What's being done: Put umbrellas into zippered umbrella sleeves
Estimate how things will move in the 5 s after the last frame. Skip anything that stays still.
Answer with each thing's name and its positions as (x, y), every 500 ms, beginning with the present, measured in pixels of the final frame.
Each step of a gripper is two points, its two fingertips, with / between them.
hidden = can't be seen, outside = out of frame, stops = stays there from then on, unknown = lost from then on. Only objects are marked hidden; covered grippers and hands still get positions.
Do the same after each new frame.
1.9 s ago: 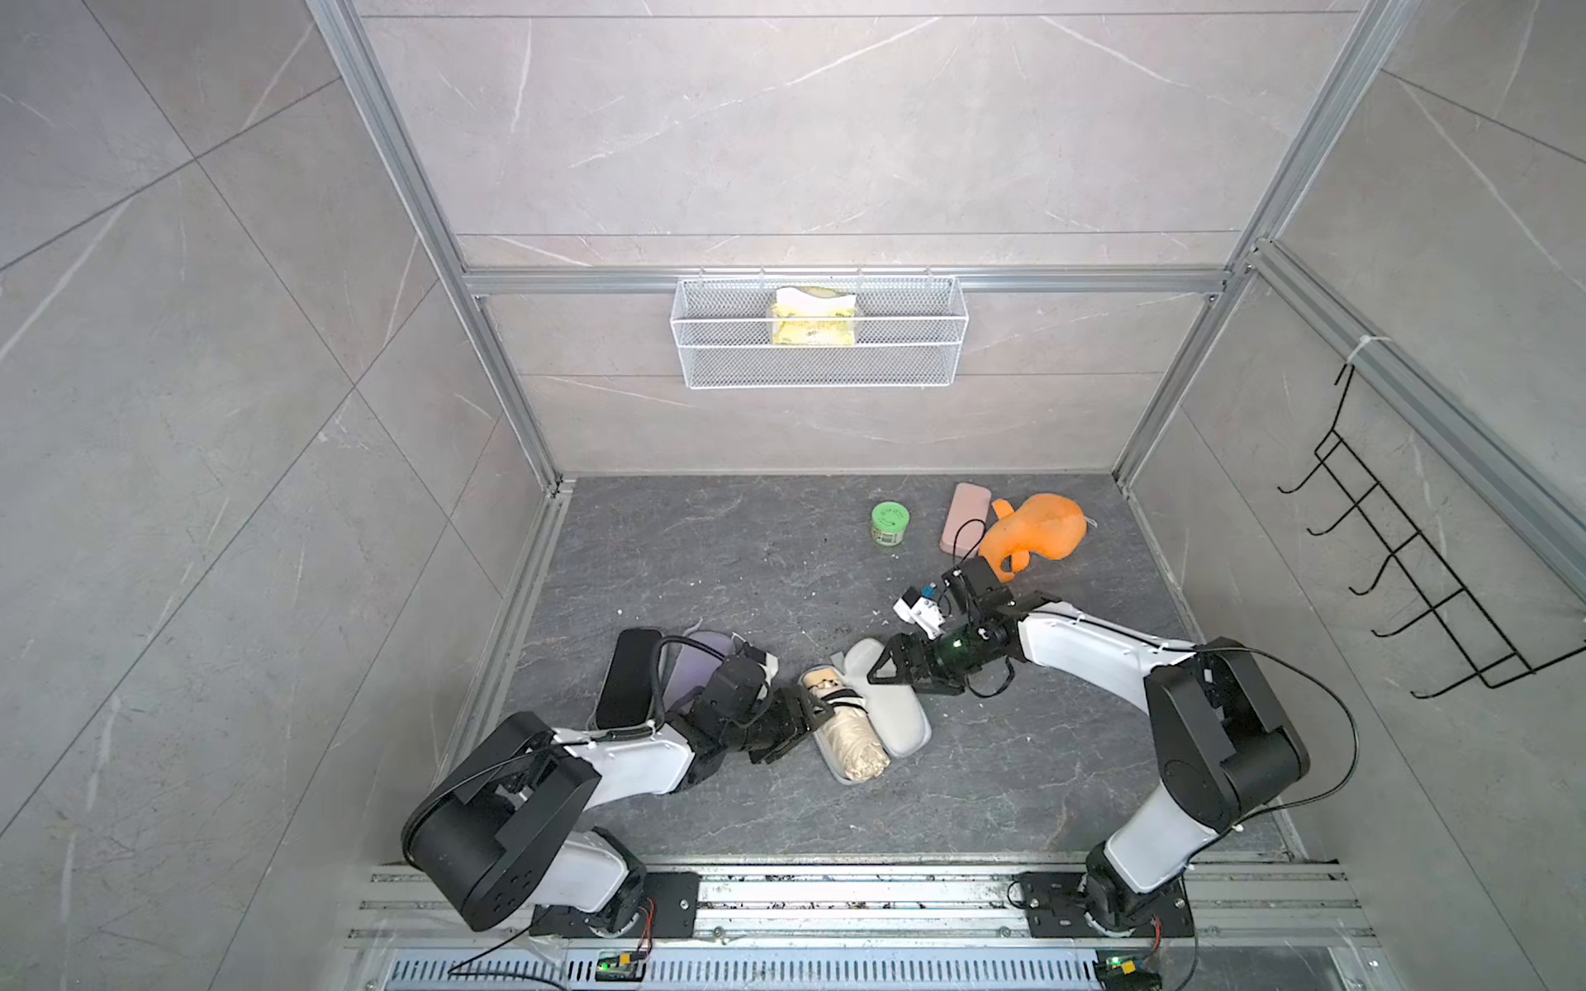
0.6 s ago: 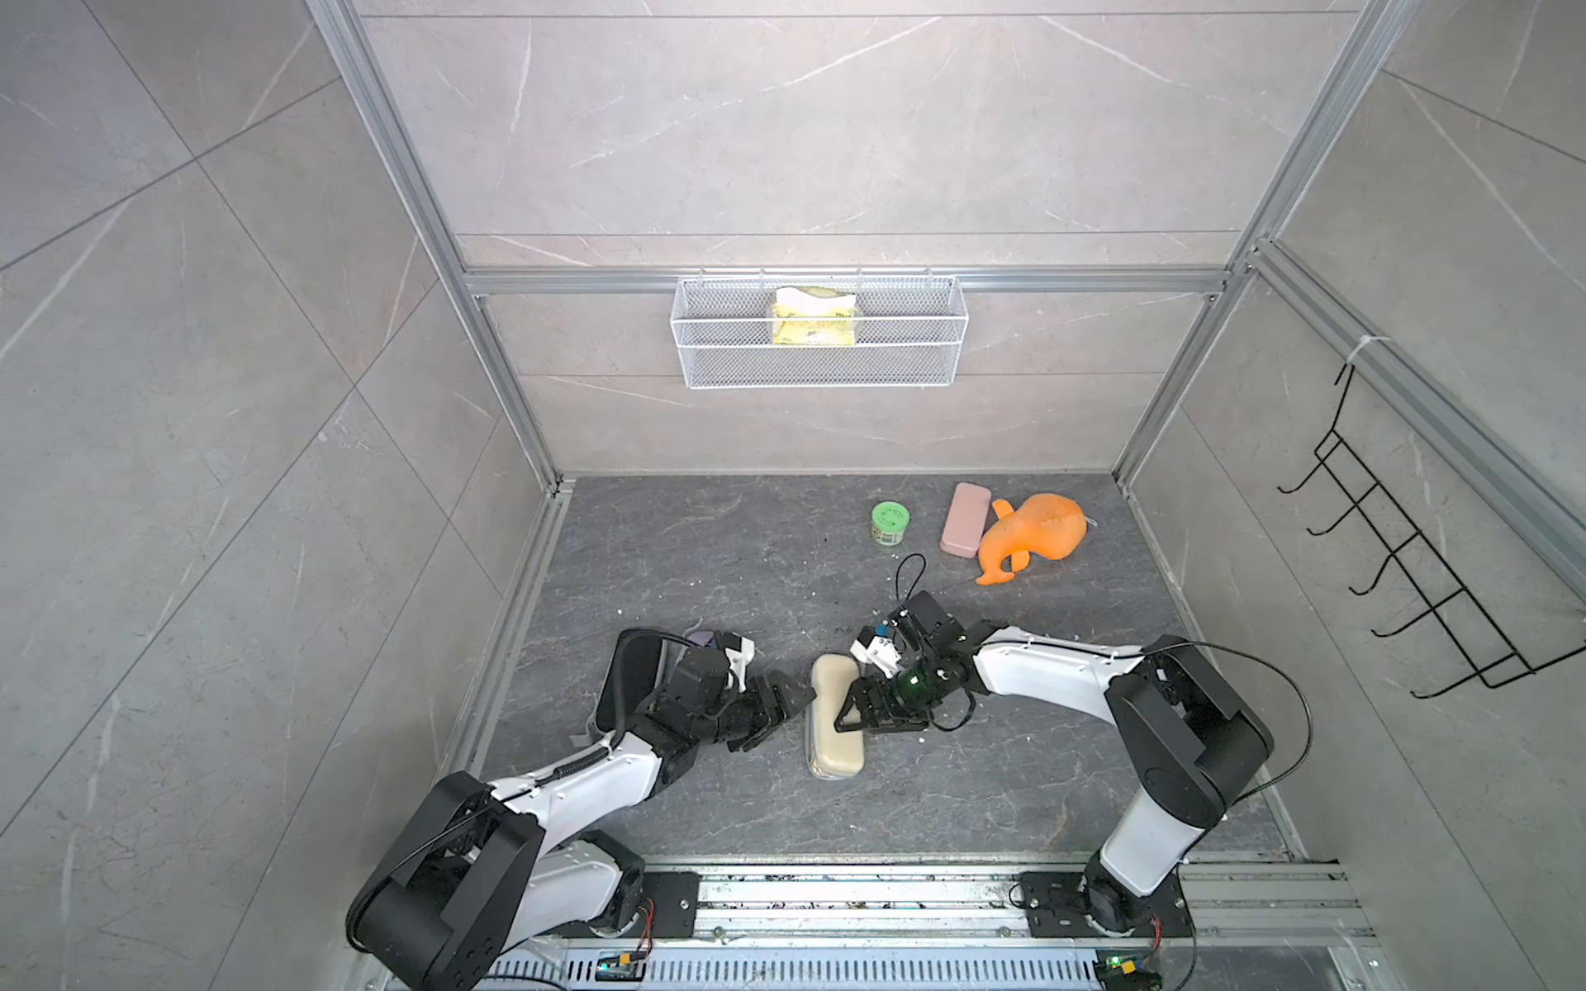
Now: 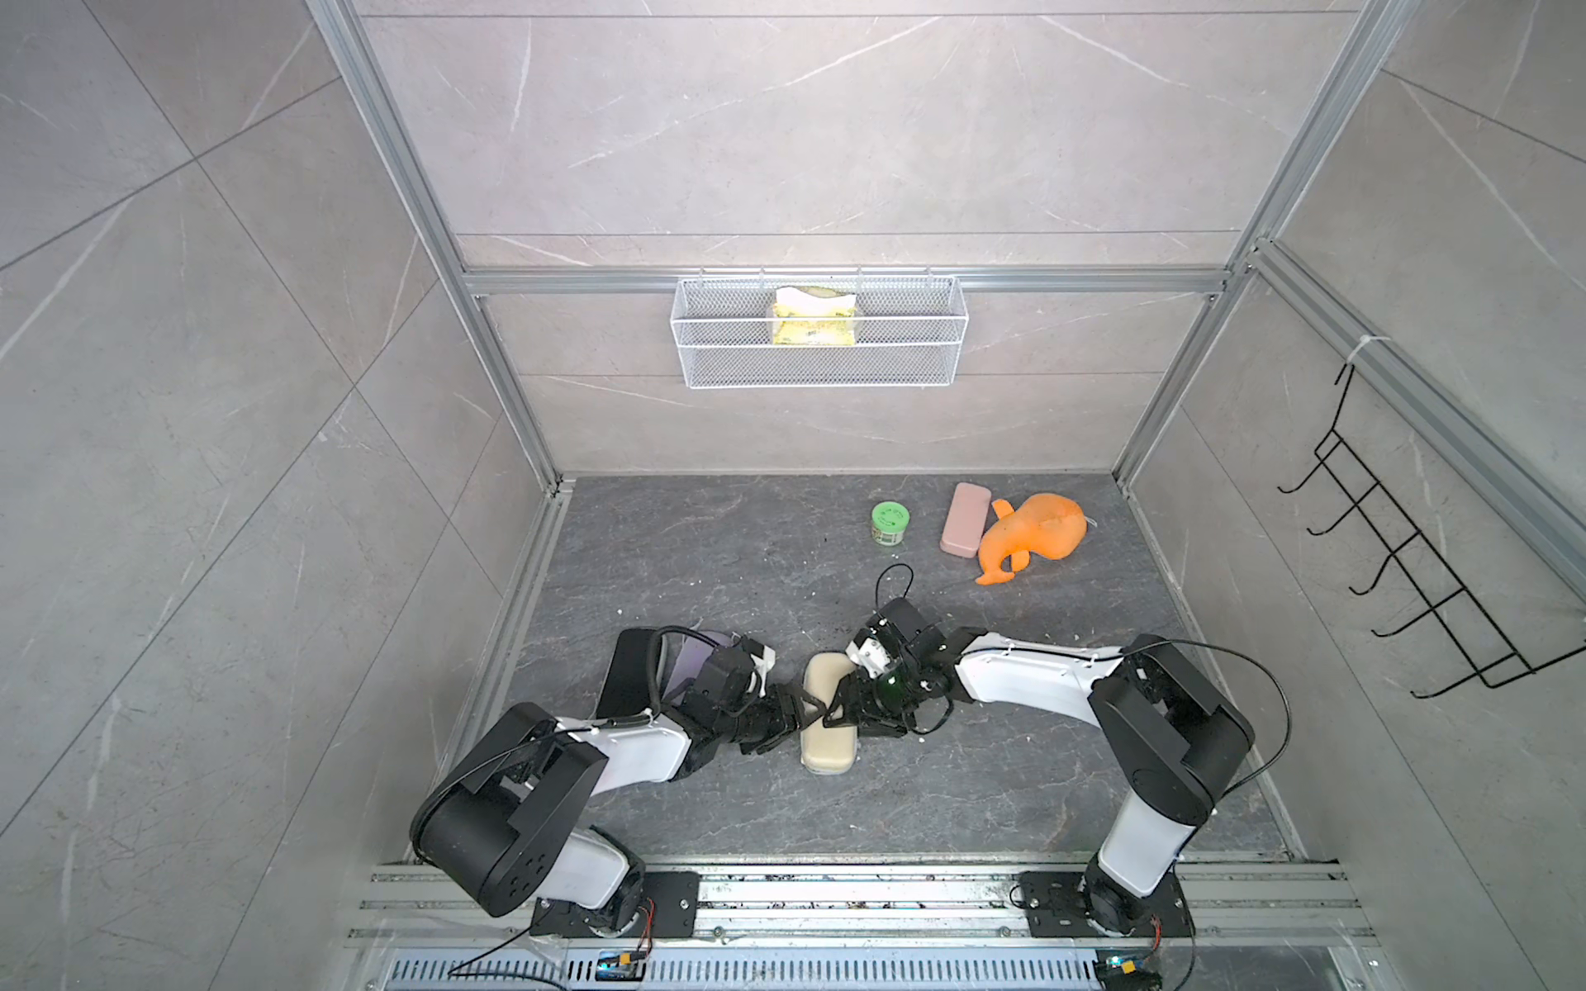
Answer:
beige zippered umbrella case: (828, 714) (825, 691) (827, 697) (825, 699) (823, 699) (823, 694) (822, 690) (813, 679) (800, 660) (791, 638) (789, 617)
robot's left gripper: (800, 728)/(826, 713) (799, 698)/(825, 685) (804, 703)/(828, 692) (803, 705)/(818, 697) (804, 706)/(813, 699) (799, 703)/(811, 690) (772, 688)/(793, 659) (778, 682)/(798, 652) (794, 642)/(804, 619) (801, 622)/(804, 614) (799, 577)/(802, 571)
robot's right gripper: (824, 723)/(853, 731) (823, 692)/(855, 707) (869, 683)/(900, 685) (828, 706)/(857, 720) (816, 702)/(837, 716) (818, 699)/(831, 708) (824, 695)/(834, 703) (811, 680)/(819, 687) (800, 661)/(805, 668) (801, 647)/(807, 659) (835, 650)/(852, 634)

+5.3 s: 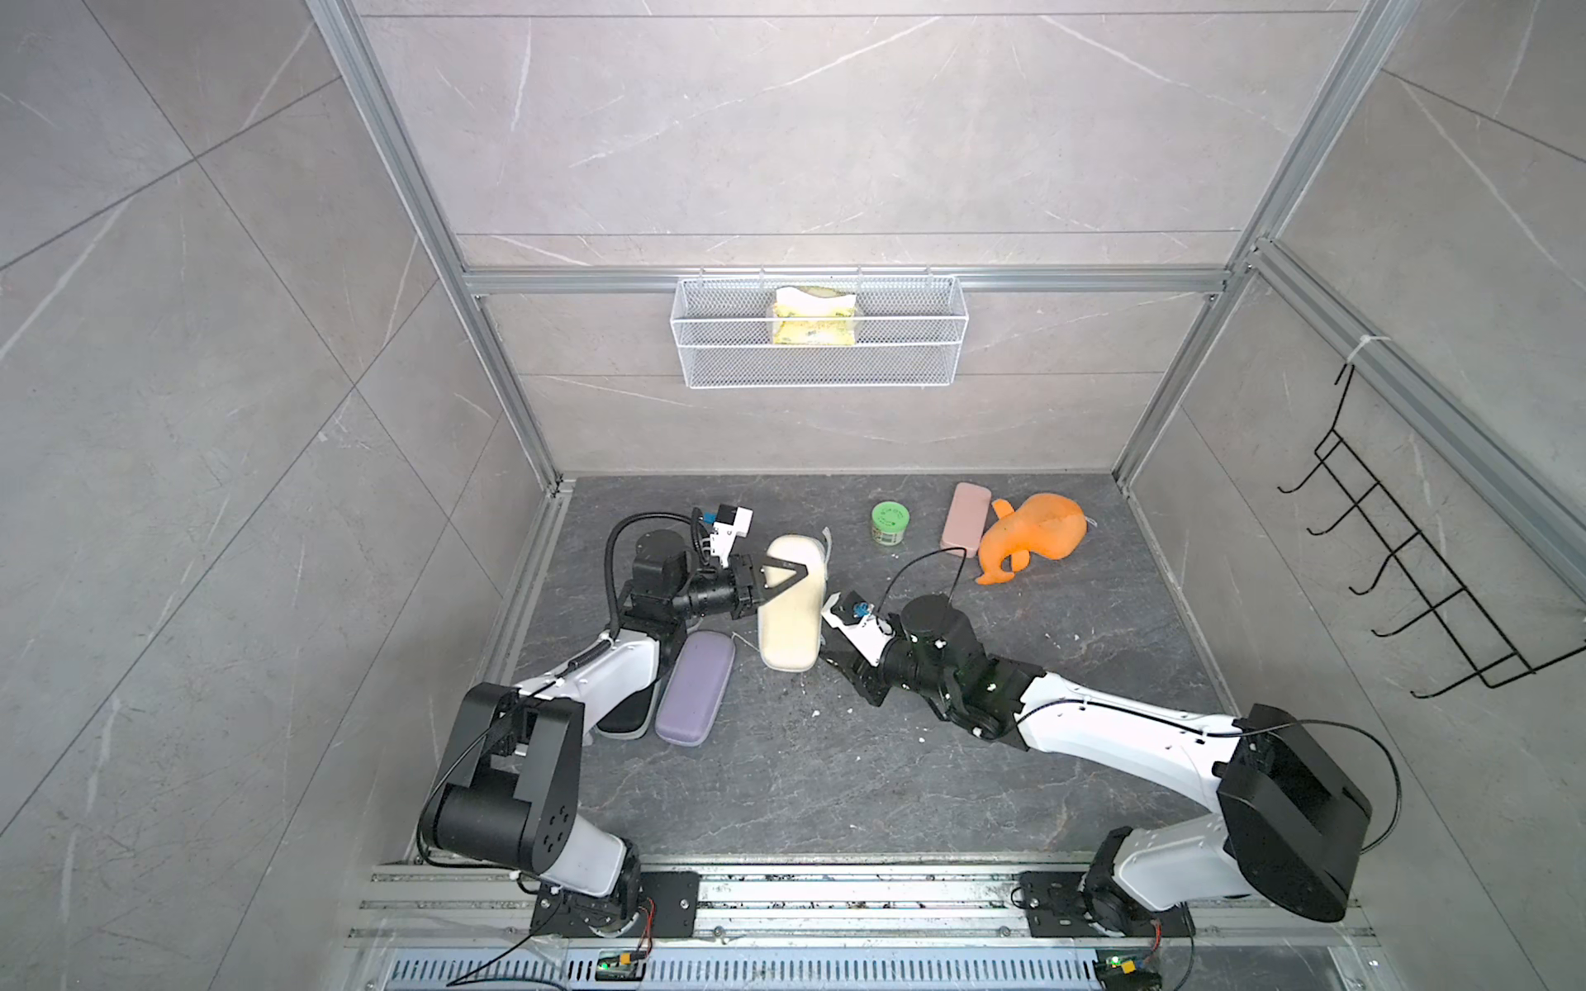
beige zippered umbrella case: (790, 605) (793, 607) (787, 607) (782, 607) (769, 593) (764, 561) (791, 546) (810, 540) (817, 544) (807, 561) (804, 568)
robot's left gripper: (803, 579)/(807, 573) (805, 583)/(809, 577) (797, 582)/(801, 576) (791, 577)/(796, 571) (775, 575)/(780, 569) (739, 529)/(744, 522) (780, 520)/(784, 513) (799, 513)/(802, 503) (757, 532)/(764, 509) (776, 555)/(785, 537) (784, 552)/(787, 543)
robot's right gripper: (819, 654)/(833, 633) (815, 646)/(820, 637) (814, 662)/(815, 660) (786, 686)/(787, 684) (760, 685)/(767, 678) (803, 633)/(842, 628) (797, 588)/(817, 602) (815, 557)/(822, 568) (833, 560)/(837, 568) (827, 572)/(829, 580) (833, 570)/(838, 586)

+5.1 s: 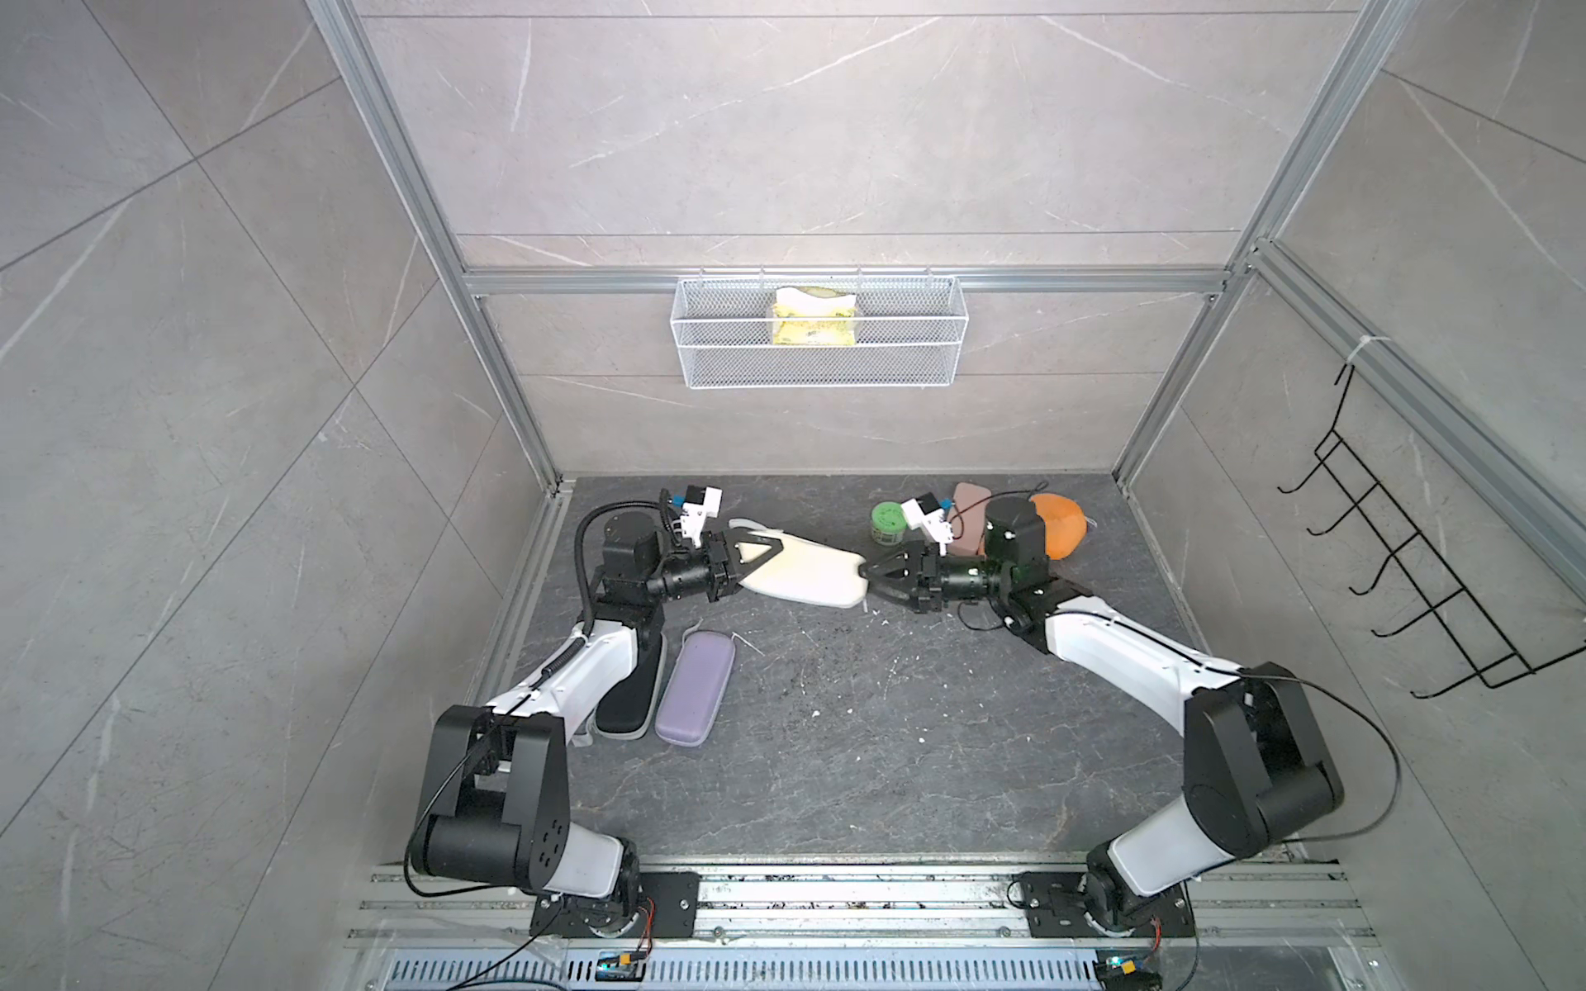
robot's right gripper: (858, 571)/(865, 586) (863, 639)/(876, 625) (850, 604)/(865, 587) (852, 593)/(859, 584) (857, 587)/(858, 585) (852, 608)/(853, 606) (816, 612)/(817, 611) (779, 604)/(785, 602) (843, 577)/(869, 588) (828, 558)/(841, 576) (841, 557)/(848, 566)

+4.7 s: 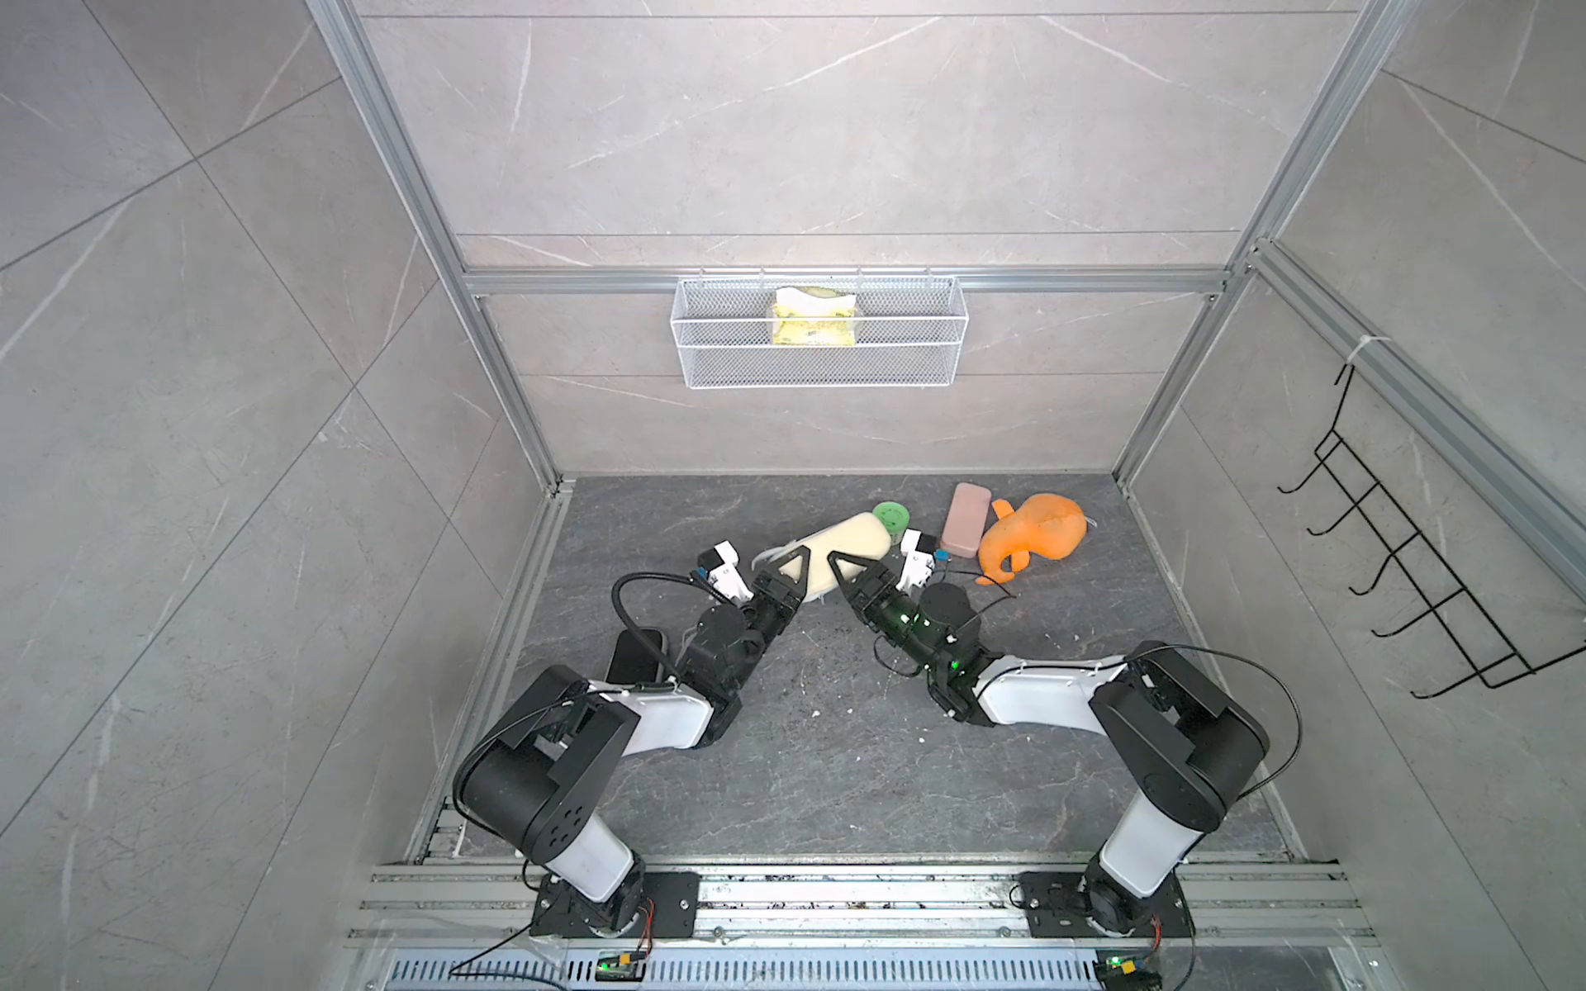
beige zippered umbrella case: (830, 555) (828, 567) (819, 576) (810, 586) (800, 595) (802, 599) (804, 603) (807, 608) (803, 609) (796, 616) (789, 626)
robot's left gripper: (804, 563)/(810, 550) (742, 576)/(760, 554) (782, 584)/(797, 568) (805, 574)/(808, 569) (797, 560)/(799, 554) (799, 565)/(802, 559) (803, 569)/(806, 563) (804, 571)/(807, 566) (796, 571)/(800, 566) (789, 578)/(794, 572) (773, 589)/(779, 583)
robot's right gripper: (831, 554)/(839, 567) (831, 563)/(840, 569) (805, 604)/(811, 605) (809, 608)/(821, 610) (851, 656)/(862, 640) (833, 643)/(843, 620) (834, 636)/(840, 619) (835, 635)/(836, 632) (841, 658)/(841, 655) (824, 691)/(825, 688) (790, 706)/(791, 704)

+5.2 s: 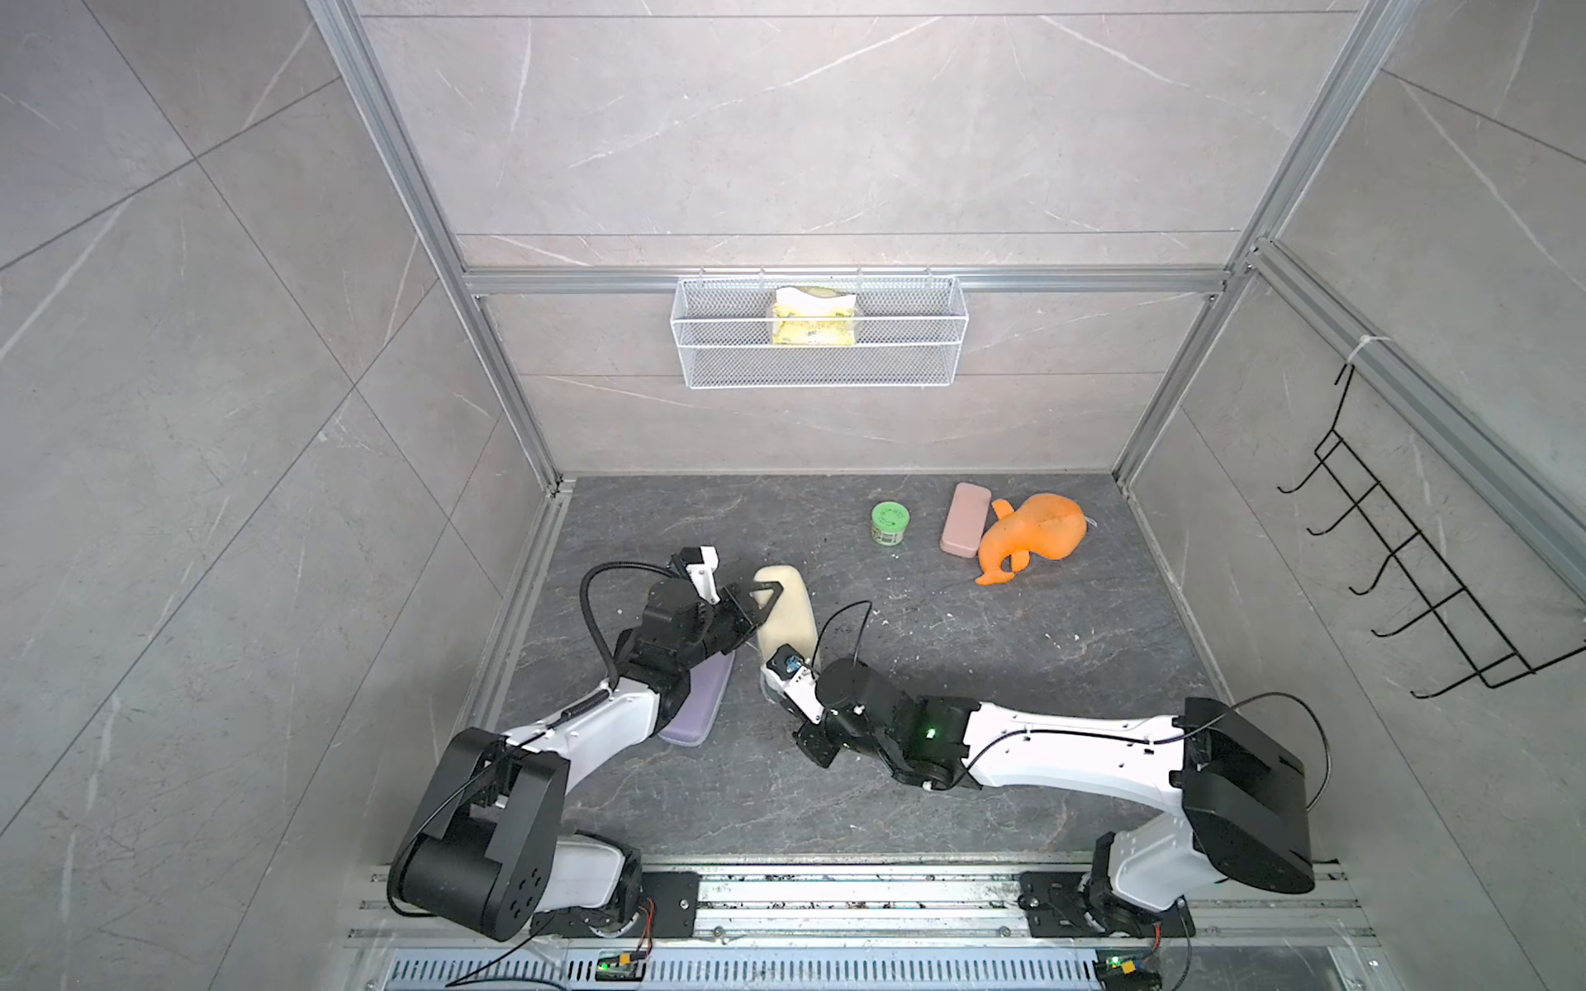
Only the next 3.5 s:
beige zippered umbrella case: (786, 629) (796, 624) (808, 673) (818, 710) stops
robot's left gripper: (771, 592)/(777, 586) (779, 590)/(787, 583) (779, 622)/(787, 616) (802, 674)/(829, 657) (716, 621)/(771, 619) (578, 664)/(642, 646) (583, 633)/(644, 621) (583, 635)/(643, 621)
robot's right gripper: (781, 706)/(783, 704) (774, 692)/(776, 690) (793, 699)/(818, 674) (856, 655)/(882, 633) (969, 582)/(1011, 574) (1017, 619)/(1061, 621) (997, 614)/(1057, 613) (994, 614)/(1054, 612)

